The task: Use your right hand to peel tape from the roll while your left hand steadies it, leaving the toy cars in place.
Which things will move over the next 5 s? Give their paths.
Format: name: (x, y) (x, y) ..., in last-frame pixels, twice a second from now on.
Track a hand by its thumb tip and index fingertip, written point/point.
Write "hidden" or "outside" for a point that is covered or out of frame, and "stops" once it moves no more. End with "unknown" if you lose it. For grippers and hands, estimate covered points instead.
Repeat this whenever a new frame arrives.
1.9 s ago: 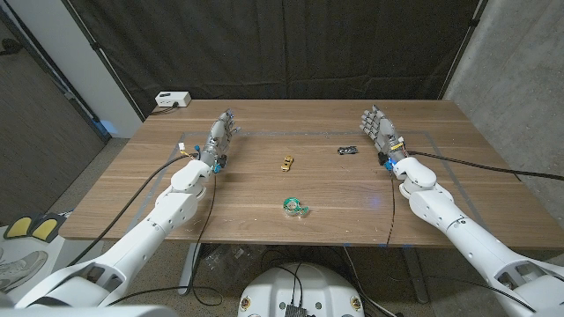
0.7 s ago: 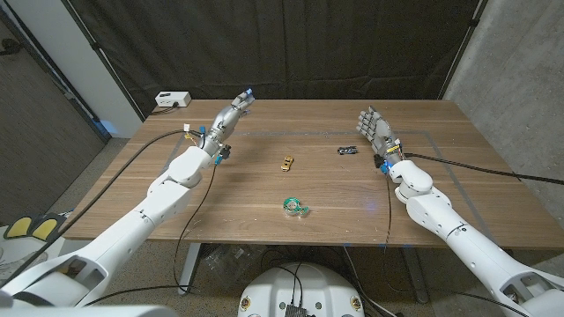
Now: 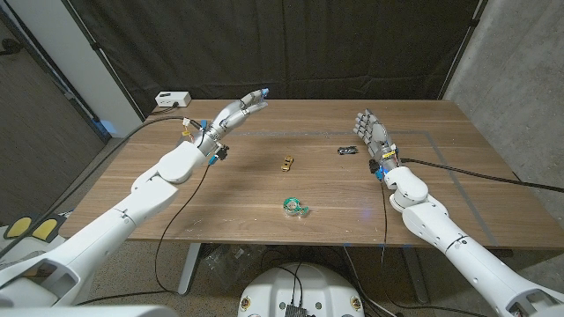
left robot hand: (267, 104)/(266, 91) (278, 114)/(279, 97) (288, 126)/(292, 106) (294, 140)/(302, 121) (296, 155)/(306, 138) (294, 167)/(305, 151) (291, 177)/(304, 162) (287, 187)/(302, 173) (286, 194)/(301, 181) (286, 200)/(300, 189) (286, 204)/(297, 195)
right robot hand: (368, 110)/(359, 114) (366, 112)/(357, 115) (365, 112)/(356, 116) (364, 114)/(355, 117) (363, 115)/(354, 118) (361, 116)/(352, 120) (360, 118)/(351, 121) (359, 119)/(350, 122) (360, 122)/(350, 125) (360, 127)/(351, 129) (359, 131)/(348, 133)

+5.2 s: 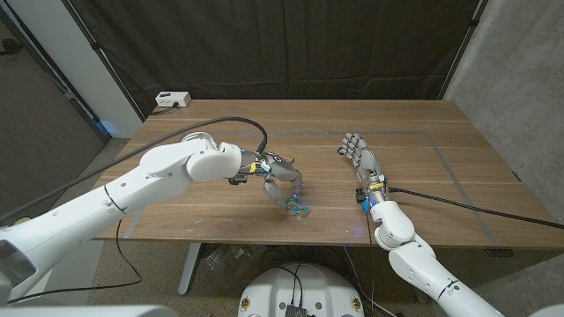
clear and green tape dispenser: (295, 208) (295, 208) (295, 208) (294, 207) (294, 205) (294, 204) (296, 200) (298, 195) (305, 176) (308, 158) (309, 147)
left robot hand: (285, 206)/(296, 197) (288, 211)/(294, 202) (285, 211)/(293, 205) (285, 211)/(291, 204) (286, 210)/(291, 202) (286, 210)/(291, 201) (290, 206)/(292, 198) (293, 202)/(293, 195) (303, 183)/(300, 178) (308, 166)/(303, 159) (311, 154)/(305, 150)

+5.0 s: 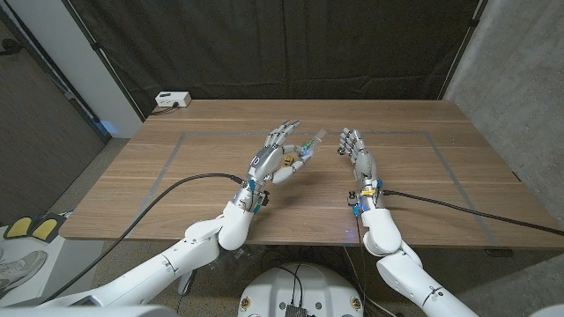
clear and green tape dispenser: (309, 147) (312, 145) (319, 147) (322, 149) (325, 152) (329, 155) (333, 159) (335, 162) (334, 163) (332, 165) (332, 171)
left robot hand: (311, 154)/(305, 150) (314, 152)/(309, 147) (319, 152)/(314, 149) (322, 155)/(318, 151) (325, 159)/(320, 154) (328, 163)/(323, 157) (332, 168)/(327, 161) (333, 172)/(329, 164) (333, 175)/(329, 165) (331, 176)/(329, 167) (330, 181)/(329, 173)
right robot hand: (355, 130)/(345, 130) (352, 131)/(336, 132) (338, 137)/(330, 142) (335, 138)/(331, 145) (333, 138)/(333, 146) (333, 139)/(336, 148) (338, 141)/(342, 151) (340, 142)/(344, 152) (341, 138)/(344, 151) (339, 134)/(342, 148) (339, 133)/(341, 145)

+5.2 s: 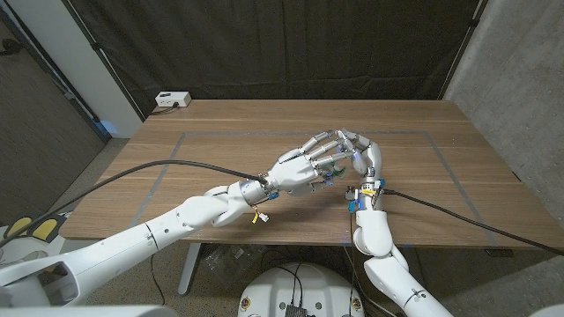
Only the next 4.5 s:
clear and green tape dispenser: (331, 173) (331, 175) (331, 174) (328, 168) (322, 164) (316, 162) (310, 159) hidden hidden hidden
left robot hand: (330, 183)/(329, 175) (330, 185)/(329, 177) (330, 184)/(328, 176) (329, 179)/(326, 170) (327, 174)/(322, 167) (324, 170)/(319, 164) (322, 166)/(315, 162) (319, 163)/(313, 159) (317, 160)/(310, 157) (315, 160)/(309, 158)
right robot hand: (338, 132)/(340, 144) (338, 129)/(339, 142) (337, 126)/(338, 139) (336, 123)/(336, 135) (333, 121)/(334, 132) (330, 119)/(331, 129) (328, 117)/(328, 126) (323, 113)/(325, 121) (321, 113)/(324, 119) (321, 117)/(324, 122)

